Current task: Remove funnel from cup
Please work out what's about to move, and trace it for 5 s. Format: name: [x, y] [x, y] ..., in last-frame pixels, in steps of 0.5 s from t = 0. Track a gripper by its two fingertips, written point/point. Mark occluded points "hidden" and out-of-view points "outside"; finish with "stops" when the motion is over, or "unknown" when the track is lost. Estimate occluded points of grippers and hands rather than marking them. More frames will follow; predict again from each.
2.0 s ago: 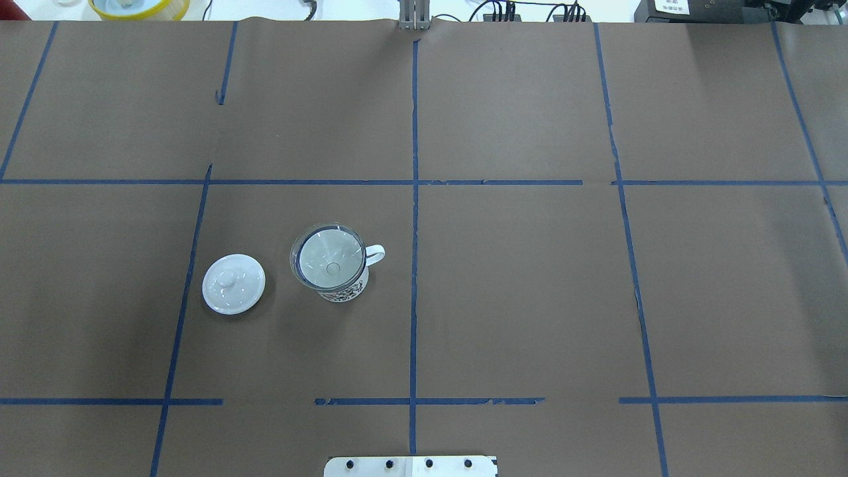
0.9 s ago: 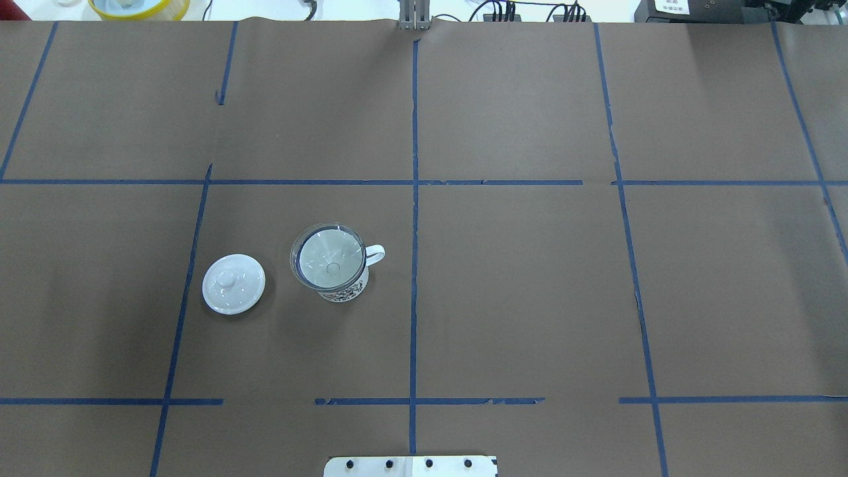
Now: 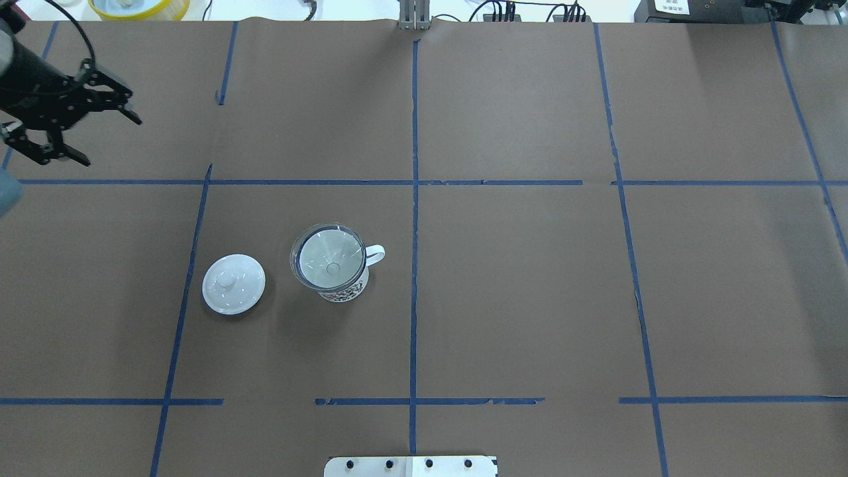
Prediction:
clear glass funnel: [329, 258] [329, 258] [329, 258] [328, 259] [325, 264] [322, 268] [320, 264] [320, 249] [300, 180] [279, 85] [269, 53]
robot's left gripper: [87, 160]/[136, 124] [199, 187]/[239, 143] [277, 225]/[313, 182] [307, 242]/[340, 202] [319, 251]/[347, 218] [328, 254]/[347, 233] [343, 242]/[344, 240] [346, 230]/[348, 229] [318, 150]/[319, 149] [299, 50]/[300, 48] [278, 17]/[279, 15]

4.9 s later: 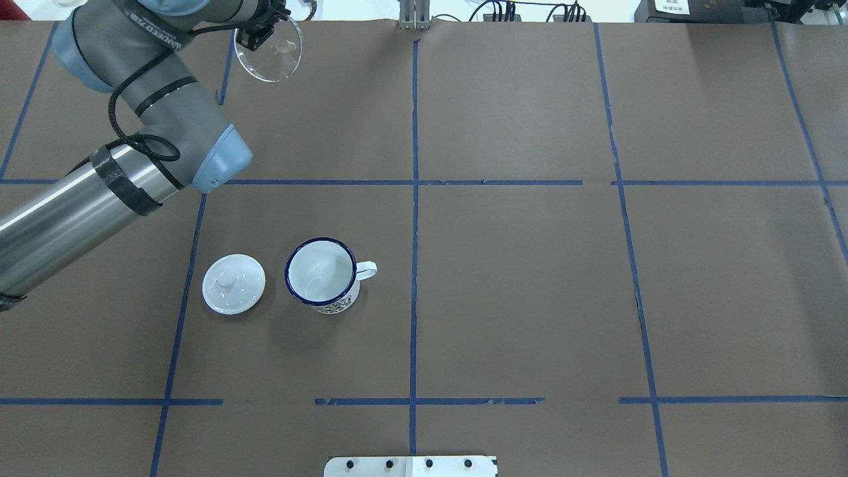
clear glass funnel: [269, 49] [268, 82] [282, 110] [283, 117] [293, 123] stops
robot's left gripper: [282, 16]/[283, 15] [281, 53]/[282, 51] [294, 81]/[295, 79] [293, 88]/[294, 86] [295, 99]/[297, 93] [277, 124]/[294, 91] [244, 163]/[279, 132] [193, 198]/[241, 179] [200, 240]/[253, 228] [200, 271]/[250, 261] [200, 278]/[244, 269]

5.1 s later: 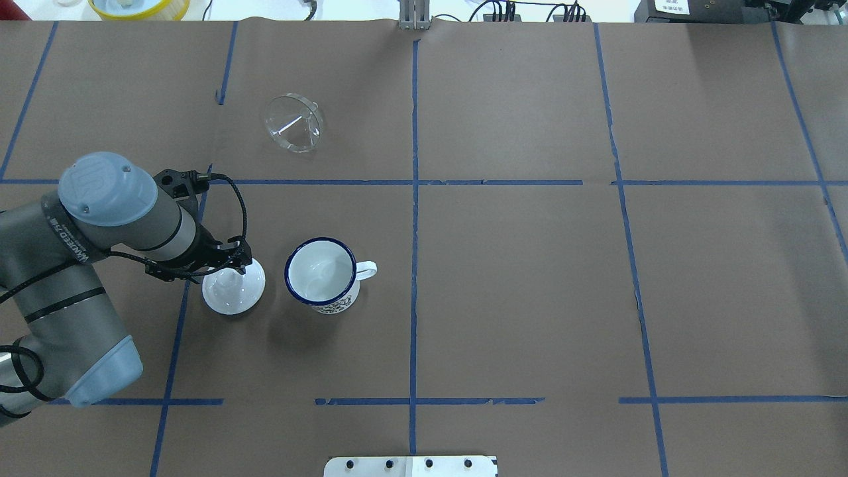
white round lid with knob: [233, 284] [233, 284] [233, 284] [232, 284] [232, 284] [231, 277] [262, 274] [293, 270] [311, 268] stops
robot's left gripper: [201, 278]/[244, 270] [203, 280]/[242, 273] [209, 283]/[242, 277] [213, 285]/[242, 279] [218, 284]/[237, 280] [216, 275]/[237, 270] [244, 255]/[267, 248] [287, 265]/[309, 259] [298, 266]/[320, 260] stops

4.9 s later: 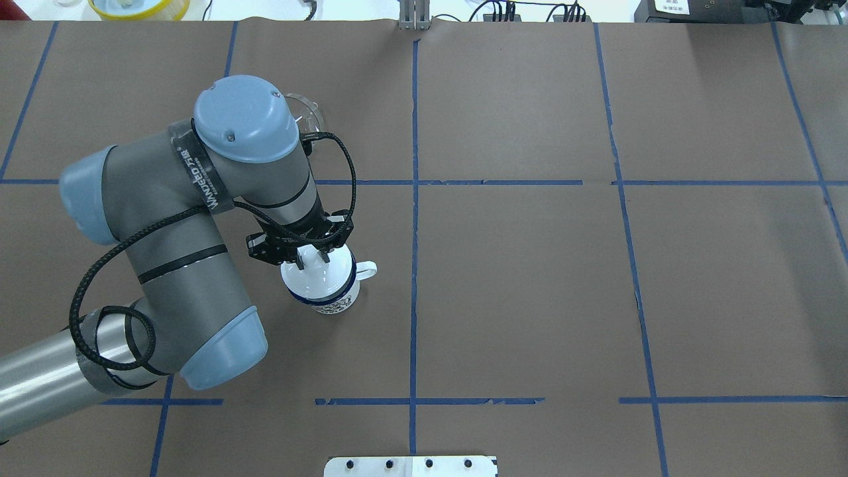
robot's left gripper: [304, 264]/[325, 258] [305, 264]/[326, 259] [307, 269]/[328, 263] [306, 270]/[327, 264] [296, 271]/[337, 260] [251, 213]/[298, 204] [82, 118]/[135, 120] outside outside outside outside

